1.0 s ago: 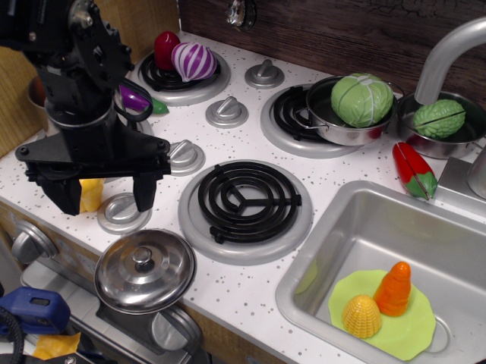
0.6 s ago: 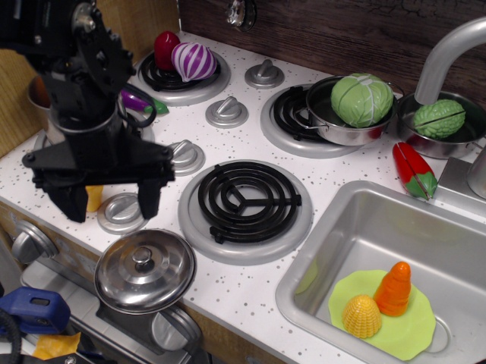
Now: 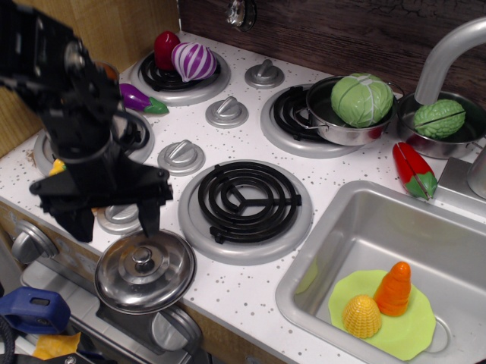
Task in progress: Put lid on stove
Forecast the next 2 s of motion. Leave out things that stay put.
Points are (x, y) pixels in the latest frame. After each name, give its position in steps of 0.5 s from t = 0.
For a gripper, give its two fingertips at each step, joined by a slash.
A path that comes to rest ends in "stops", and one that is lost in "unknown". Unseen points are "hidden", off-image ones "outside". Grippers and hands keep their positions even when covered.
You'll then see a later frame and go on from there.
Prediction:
silver metal pot lid: (145, 271) (145, 271) (145, 271) (148, 262) (162, 209)
black robot gripper: (86, 241)/(151, 236) (98, 255)/(161, 249) (115, 266)/(167, 261) (132, 257)/(158, 253) (150, 203)/(175, 200)

